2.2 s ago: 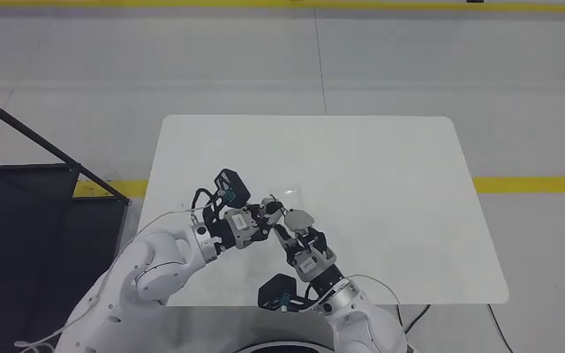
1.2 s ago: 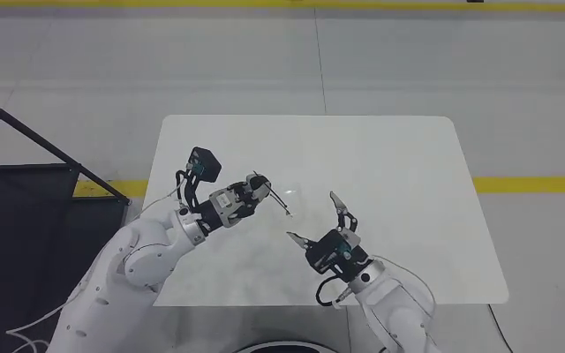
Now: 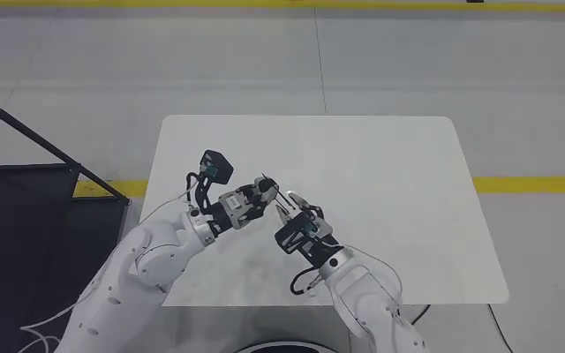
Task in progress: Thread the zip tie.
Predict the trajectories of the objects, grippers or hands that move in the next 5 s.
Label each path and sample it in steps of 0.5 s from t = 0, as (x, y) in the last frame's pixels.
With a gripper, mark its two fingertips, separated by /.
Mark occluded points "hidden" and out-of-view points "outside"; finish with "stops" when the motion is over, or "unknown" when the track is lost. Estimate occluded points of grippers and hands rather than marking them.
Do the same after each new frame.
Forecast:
black zip tie: (278, 192) (280, 192) (290, 177) (302, 176) (304, 183) (301, 181) (299, 180) (297, 180) (295, 180) (293, 183) (293, 186)
black zip tie: (282, 199) (284, 197) (287, 190) (297, 188) (300, 197) (298, 196) (296, 196) (295, 196) (293, 196) (293, 196) (301, 195)
robot's left gripper: (279, 185)/(279, 185) (280, 186)/(281, 186) (271, 177)/(287, 194) (265, 179)/(277, 192) (258, 192)/(255, 201) (266, 191)/(261, 184) (277, 188)/(273, 177) (277, 186)/(272, 173) (280, 186)/(276, 176) (279, 181)/(278, 180) (279, 183)/(278, 182)
robot's right gripper: (274, 206)/(293, 191) (284, 197)/(285, 197) (290, 196)/(291, 196) (304, 195)/(304, 194) (306, 202)/(306, 202) (307, 201)/(307, 201) (303, 204)/(304, 203) (304, 203)/(304, 203) (304, 203)/(304, 203) (303, 204)/(303, 204) (311, 199)/(311, 199)

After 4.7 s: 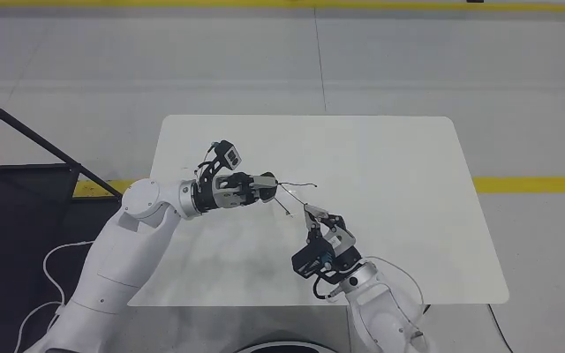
black zip tie: (293, 184) (292, 187) (292, 189) (291, 191) (290, 187) (284, 187) (274, 203) (269, 213) (262, 207) (270, 206) (276, 204)
black zip tie: (293, 196) (306, 194) (318, 192) (330, 190) (326, 187) (316, 190) (302, 207) (295, 218) (289, 214) (295, 216) (293, 214)
robot's left gripper: (278, 181)/(278, 181) (278, 183)/(278, 183) (276, 183)/(275, 183) (275, 190)/(275, 189) (274, 190)/(274, 190) (267, 192)/(255, 169) (229, 193)/(191, 164) stops
robot's right gripper: (304, 203)/(304, 203) (316, 197)/(316, 197) (333, 191)/(333, 191) (345, 188)/(345, 188) (342, 189)/(343, 189) (330, 194)/(330, 194) (304, 221)/(305, 220) (305, 225)/(306, 224) (291, 222)/(291, 222) (301, 222)/(302, 221) (293, 222)/(308, 214)

